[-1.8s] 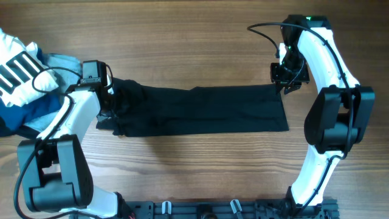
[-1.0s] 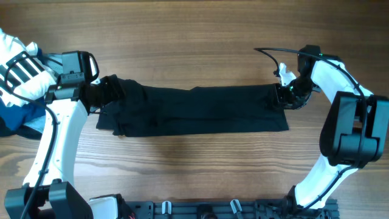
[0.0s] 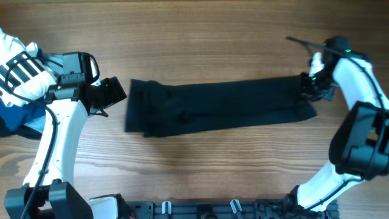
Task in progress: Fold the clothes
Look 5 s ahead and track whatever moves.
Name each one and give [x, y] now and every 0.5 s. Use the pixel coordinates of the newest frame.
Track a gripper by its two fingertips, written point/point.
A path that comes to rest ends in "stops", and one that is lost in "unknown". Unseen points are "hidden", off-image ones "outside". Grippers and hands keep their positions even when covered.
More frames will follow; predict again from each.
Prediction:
black garment: [216, 105] [205, 106] [202, 106] [202, 106] [202, 106] [202, 106] [202, 106] [203, 106] [195, 105] [164, 98] [174, 100]
robot's left gripper: [101, 103]/[122, 92] [101, 104]/[123, 93] [101, 105]/[123, 94] [101, 106]/[123, 95] [101, 107]/[123, 96] [103, 111]/[128, 98] [141, 109]/[161, 101] [146, 118]/[163, 107] [140, 118]/[141, 118] [139, 81]/[139, 81] [200, 102]/[203, 102]
robot's right gripper: [301, 97]/[302, 97] [258, 93]/[259, 93] [230, 97]/[240, 96] [226, 94]/[239, 93] [235, 103]/[235, 103] [223, 102]/[236, 100] [241, 90]/[259, 91] [242, 91]/[259, 92] [253, 90]/[271, 92] [266, 90]/[285, 93] [263, 91]/[282, 93]

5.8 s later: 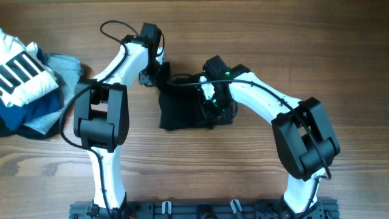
black garment: [191, 102] [218, 91] [218, 91] [214, 91] [215, 92] [198, 85] [102, 38] [33, 57] [24, 70] [22, 72] [22, 74]
robot's left gripper: [162, 84]/[166, 84] [166, 87]/[172, 86] [190, 90]/[193, 90] [180, 108]/[185, 107] [190, 73]/[210, 71] [216, 85]/[217, 85] [97, 29]/[98, 29] outside outside outside/[4, 70] outside
robot's right gripper: [196, 122]/[211, 120] [232, 91]/[251, 88] [238, 97]/[256, 100] [237, 90]/[256, 89] [246, 85]/[270, 84] [246, 87]/[271, 87] [246, 88]/[271, 88] [247, 88]/[271, 88] [246, 88]/[271, 88] [246, 89]/[271, 89] [243, 90]/[274, 90]

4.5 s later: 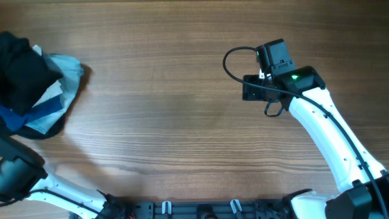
robot's left gripper: outside/[4, 70] outside [68, 28]/[91, 15] [120, 101]/[150, 96] [94, 88]/[130, 83] [96, 121]/[130, 117] [96, 122]/[130, 118] [96, 123]/[131, 118] [96, 122]/[131, 118] [96, 122]/[131, 118] [92, 132]/[125, 126]
robot's right gripper: [246, 89]/[271, 89] [243, 90]/[274, 90] [233, 64]/[264, 66] [267, 86]/[298, 92] [289, 82]/[325, 85] [282, 120]/[316, 125] [286, 124]/[320, 128] [268, 114]/[300, 108] [262, 117]/[294, 109] stops

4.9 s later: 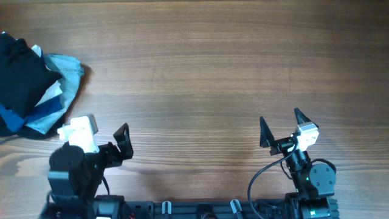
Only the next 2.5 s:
robot's left gripper: [92, 130]/[126, 125] [96, 115]/[127, 112] [99, 118]/[129, 115] stops

